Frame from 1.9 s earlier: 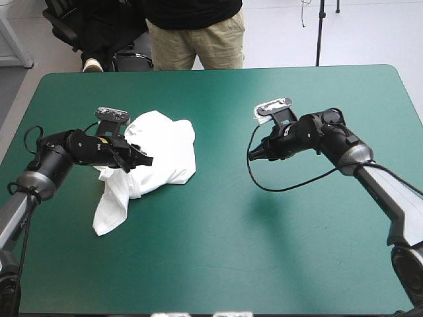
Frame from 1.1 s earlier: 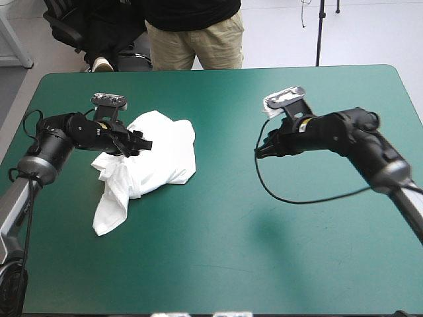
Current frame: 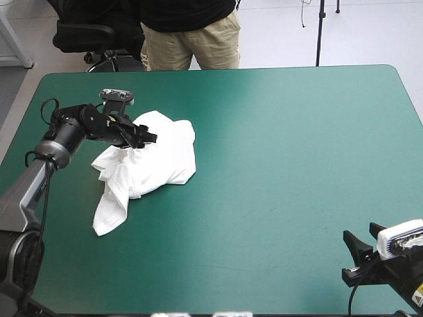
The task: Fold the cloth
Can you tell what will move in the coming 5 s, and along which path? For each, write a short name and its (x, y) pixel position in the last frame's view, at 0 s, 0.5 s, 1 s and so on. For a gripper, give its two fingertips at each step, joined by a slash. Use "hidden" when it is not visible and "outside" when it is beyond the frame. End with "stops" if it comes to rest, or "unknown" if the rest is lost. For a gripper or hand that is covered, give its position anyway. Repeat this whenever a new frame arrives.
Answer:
white T-shirt: (147, 164) (147, 164) (156, 165) (215, 186) (238, 201) stops
left gripper: (140, 147)/(146, 128) (156, 150)/(159, 137) (165, 148)/(167, 145) (223, 173)/(225, 170) (247, 191)/(251, 188) (215, 190)/(234, 173) (154, 199)/(172, 179) (147, 221)/(161, 201) (157, 223)/(168, 209) (165, 222)/(168, 219) (165, 222)/(168, 219)
right gripper: (346, 233)/(372, 225) (344, 232)/(373, 225) (343, 232)/(371, 224) (343, 230)/(371, 222) (343, 230)/(371, 222) (343, 230)/(371, 222) (343, 230)/(371, 222) (343, 230)/(371, 222) (338, 227)/(366, 219) (322, 217)/(340, 205) (303, 207)/(297, 187)

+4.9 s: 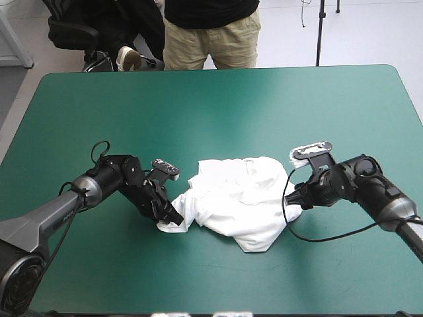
white T-shirt: (240, 200) (240, 200) (245, 196) (231, 131) (225, 111) (234, 156) (236, 177) (236, 189) (237, 193) stops
left gripper: (165, 222)/(168, 219) (165, 222)/(168, 219) (144, 182)/(147, 178) (56, 87)/(57, 81) (0, 37)/(1, 30) (44, 89)/(46, 83) (119, 150)/(122, 145) (148, 175)/(151, 172) (143, 179)/(156, 161) (136, 204)/(139, 179) (142, 213)/(149, 193)
right gripper: (303, 207)/(297, 186) (299, 206)/(296, 201) (314, 181)/(311, 177) (361, 115)/(367, 108) (403, 91)/(410, 83) (384, 137)/(386, 132) (321, 165)/(323, 160) (301, 170)/(300, 165) (310, 164)/(309, 146) (330, 178)/(350, 172) (329, 181)/(352, 176)

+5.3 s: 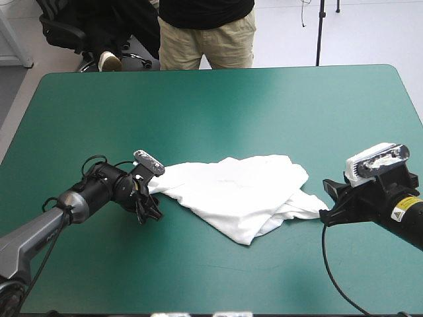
white T-shirt: (237, 193) (237, 193) (237, 193) (237, 193) (237, 193) (238, 203) (235, 187) (230, 144) (236, 143) (225, 157) (232, 170)
left gripper: (147, 215)/(157, 200) (149, 197)/(163, 185) (151, 186)/(154, 182) (151, 186)/(154, 182) (151, 186)/(154, 182) (142, 201)/(146, 197) (103, 169)/(107, 165) (45, 88)/(47, 83) (11, 39)/(12, 34) (73, 42)/(77, 38) (150, 77)/(154, 74)
right gripper: (325, 182)/(348, 175) (319, 180)/(341, 174) (320, 200)/(334, 185) (321, 220)/(318, 198) (318, 218)/(312, 206) (319, 221)/(317, 216) (351, 185)/(351, 180) (405, 108)/(407, 102) (422, 70)/(422, 64) (387, 51)/(390, 45) (319, 65)/(321, 60)

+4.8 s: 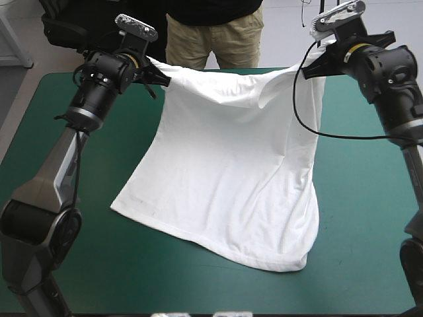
white T-shirt: (233, 166) (232, 177) (231, 178) (231, 178) (231, 178) (231, 178) (231, 178) (231, 178) (231, 178) (231, 178) (231, 169)
left gripper: (145, 67)/(149, 63) (153, 92)/(158, 85) (135, 99)/(144, 80) (123, 146)/(130, 127) (111, 193)/(116, 173) (122, 200)/(126, 183) (123, 202)/(126, 193) (121, 202)/(124, 197) (121, 202)/(124, 197) (121, 202)/(124, 197) (123, 190)/(125, 185)
right gripper: (327, 54)/(329, 49) (312, 83)/(313, 74) (328, 98)/(325, 77) (323, 150)/(330, 136) (318, 202)/(334, 195) (319, 196)/(335, 190) (321, 201)/(337, 194) (324, 243)/(325, 225) (315, 265)/(307, 242) (301, 260)/(294, 242) (304, 236)/(303, 231)

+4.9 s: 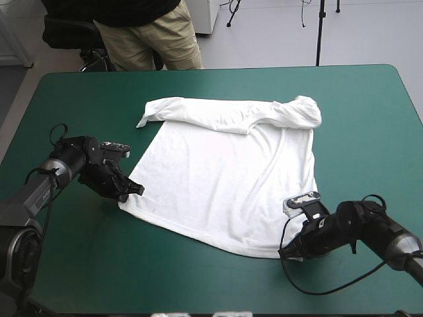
white T-shirt: (231, 176) (229, 136) (251, 97) (239, 138) (228, 95) (218, 38) (220, 77) (223, 125) (221, 161) (221, 178) (221, 185)
left gripper: (123, 201)/(126, 197) (122, 138)/(124, 133) (44, 15)/(48, 14) (32, 0)/(37, 0) (49, 0)/(54, 0) (70, 0)/(74, 0) (88, 78)/(92, 76) (107, 163)/(111, 159) (96, 215)/(100, 211) (91, 247)/(94, 243) (95, 253)/(103, 235)
right gripper: (301, 256)/(299, 251) (317, 142)/(320, 137) (411, 14)/(412, 14) (422, 0)/(422, 0) (383, 0)/(385, 0) (338, 0)/(342, 0) (327, 80)/(329, 78) (320, 168)/(319, 163) (326, 232)/(324, 226) (327, 260)/(325, 254) (330, 276)/(322, 256)

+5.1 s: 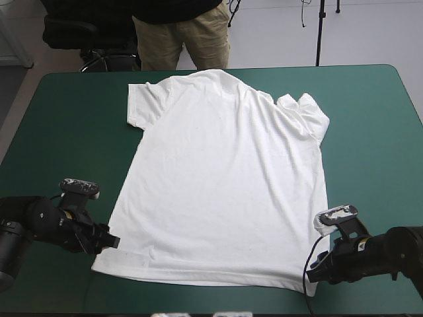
white T-shirt: (221, 186) (221, 186) (221, 186) (221, 186) (221, 186) (221, 186) (221, 186) (220, 174) (225, 142) (223, 126) (228, 30)
left gripper: (97, 252)/(107, 228) (132, 154)/(132, 136) (147, 150)/(148, 133) (150, 149)/(152, 144) (150, 149)/(153, 145) (150, 149)/(153, 145) (150, 148)/(152, 144) (139, 122)/(142, 118) (119, 63)/(122, 59) (108, 28)/(111, 24) (100, 0)/(105, 0)
right gripper: (332, 281)/(321, 255) (329, 208)/(352, 200) (328, 205)/(352, 197) (326, 193)/(339, 180) (320, 174)/(318, 154) (311, 167)/(313, 151) (319, 163)/(318, 158) (325, 129)/(324, 124) (339, 92)/(341, 87) (348, 67)/(352, 63) (366, 4)/(371, 1)

